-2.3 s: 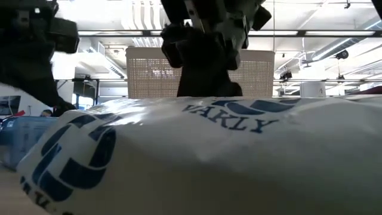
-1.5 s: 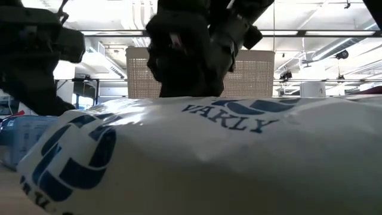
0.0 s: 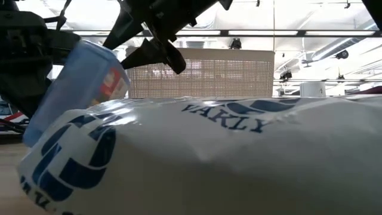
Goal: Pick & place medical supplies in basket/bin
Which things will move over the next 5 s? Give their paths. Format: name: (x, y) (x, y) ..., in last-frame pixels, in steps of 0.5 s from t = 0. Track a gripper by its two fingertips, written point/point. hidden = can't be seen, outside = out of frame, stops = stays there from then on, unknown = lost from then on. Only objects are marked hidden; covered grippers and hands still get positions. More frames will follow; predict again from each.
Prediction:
translucent blue plastic box: (76, 99) (86, 106) (72, 99) (87, 106) hidden hidden (94, 119) (104, 97) (115, 99) hidden hidden
robot's left gripper: (50, 123)/(50, 118) (48, 123)/(48, 119) (46, 131)/(46, 128) (49, 132)/(50, 128) (66, 113)/(67, 107) (72, 134)/(74, 131) (63, 142)/(65, 140) (66, 142)/(68, 139) (76, 141)/(79, 137) (94, 116)/(97, 110) (103, 126)/(106, 123)
robot's right gripper: (103, 54)/(116, 67) (87, 46)/(110, 73) (67, 17)/(90, 53) outside/(79, 26) (203, 135)/(215, 137) (177, 148)/(189, 150) (144, 62)/(157, 76) (113, 48)/(127, 67) (106, 46)/(122, 68) (177, 91)/(197, 99) (192, 125)/(207, 128)

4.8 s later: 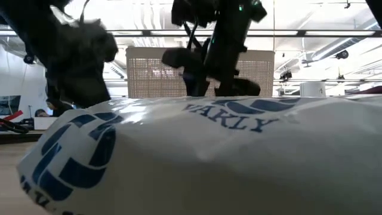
translucent blue plastic box: hidden hidden hidden hidden (146, 116) (117, 97) (116, 93) (126, 93) (146, 95) (158, 91) hidden
robot's left gripper: (107, 113)/(111, 109) (89, 144)/(92, 141) (87, 143)/(89, 141) (97, 121)/(101, 117) (88, 133)/(91, 129) (87, 138)/(90, 135) (87, 138)/(90, 135) (94, 134)/(97, 130) (102, 128)/(106, 124) (101, 121)/(105, 117) (86, 77)/(90, 71)
robot's right gripper: (191, 119)/(208, 123) (183, 120)/(197, 127) (159, 99)/(173, 110) (202, 138)/(216, 141) (181, 124)/(195, 130) (136, 65)/(150, 81) (133, 59)/(149, 78) (129, 52)/(153, 81) (134, 79)/(158, 102) (137, 84)/(155, 101) (165, 15)/(174, 31)

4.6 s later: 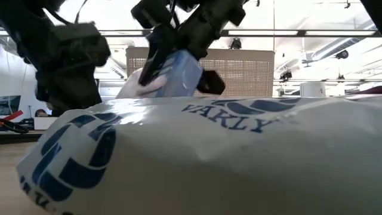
robot's left gripper: (98, 116)/(101, 111) (87, 73)/(91, 66) (93, 65)/(98, 58) (92, 66)/(97, 58) (91, 67)/(95, 59) (89, 68)/(92, 61) (88, 69)/(92, 61) (87, 70)/(91, 62) (86, 71)/(89, 63) (89, 65)/(93, 56) (113, 44)/(111, 32)
robot's right gripper: (141, 83)/(156, 97) outside/(176, 3) (186, 42)/(192, 51) (191, 51)/(204, 62) (266, 19)/(270, 37) (347, 71)/(329, 89) (334, 148)/(317, 149) (289, 154)/(287, 153) (211, 6)/(212, 7) (196, 44)/(202, 50) (212, 11)/(214, 21)

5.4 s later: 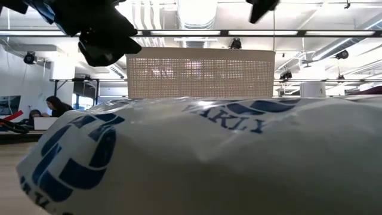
white Vakly mailer bag: (212, 160) (212, 160) (208, 160) (204, 160) (200, 160) (200, 160) (200, 160) (200, 160) (200, 160) (200, 160) (212, 152)
robot's left gripper: (134, 49)/(130, 36) (119, 58)/(113, 45) (103, 59)/(95, 46) (99, 64)/(91, 52) (98, 56)/(91, 43) (109, 38)/(106, 23) (112, 44)/(110, 30) (112, 57)/(110, 44) (112, 57)/(109, 45) (100, 65)/(95, 52) (90, 84)/(86, 73)
robot's right gripper: (259, 6)/(252, 22) (300, 45)/(286, 72) (304, 148)/(291, 149) (252, 147)/(252, 145) (197, 7)/(204, 15) (202, 39)/(212, 45) (212, 2)/(220, 18) outside/(346, 10) outside outside (251, 149)/(255, 151)

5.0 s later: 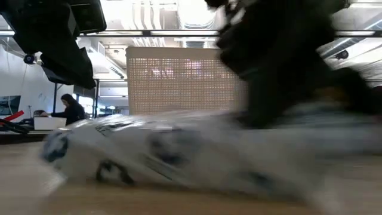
white Vakly mailer bag: (212, 152) (141, 136) (141, 136) (150, 137) (176, 140) (179, 140) (172, 137) (134, 123) (97, 110) (68, 99) (70, 99)
robot's left gripper: (90, 84)/(86, 73) (90, 104)/(93, 99) (93, 117)/(100, 114) (102, 130)/(109, 125) (107, 107)/(113, 105) (90, 95)/(92, 92) (86, 109)/(86, 109) (81, 135)/(81, 135) (87, 135)/(87, 135) (90, 130)/(90, 130) (88, 133)/(88, 133)
robot's right gripper: (251, 149)/(255, 151) (158, 66)/(161, 69) (185, 77)/(187, 78) (187, 117)/(189, 118) (186, 109)/(188, 111) (190, 113)/(191, 114) (215, 147)/(217, 147) (164, 114)/(166, 116) (121, 58)/(128, 68) (103, 37)/(125, 70) outside/(197, 27)

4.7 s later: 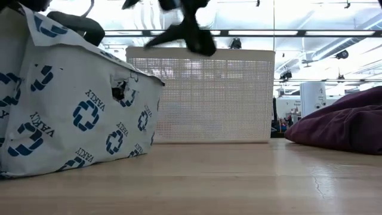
white Vakly mailer bag: (72, 99) (69, 99) (67, 133) (68, 135) (68, 137) (63, 127) (53, 109) (50, 97) (57, 95) (64, 95) (138, 19)
robot's left gripper: (89, 131)/(89, 131) (89, 130)/(89, 130) (89, 109)/(89, 109) (67, 109)/(67, 109) (52, 128)/(52, 128) (60, 144)/(60, 144) (67, 143)/(67, 143) (79, 127)/(79, 127) (92, 110)/(92, 110) (93, 92)/(93, 92) (85, 18)/(85, 18)
robot's right gripper: (121, 16)/(141, 48) (133, 25)/(170, 66) (116, 57)/(155, 98) (133, 87)/(176, 122) (181, 129)/(218, 145) (148, 127)/(167, 136) (105, 71)/(126, 89) (89, 54)/(122, 87) (97, 72)/(137, 106) (113, 87)/(133, 103) outside/(160, 8)

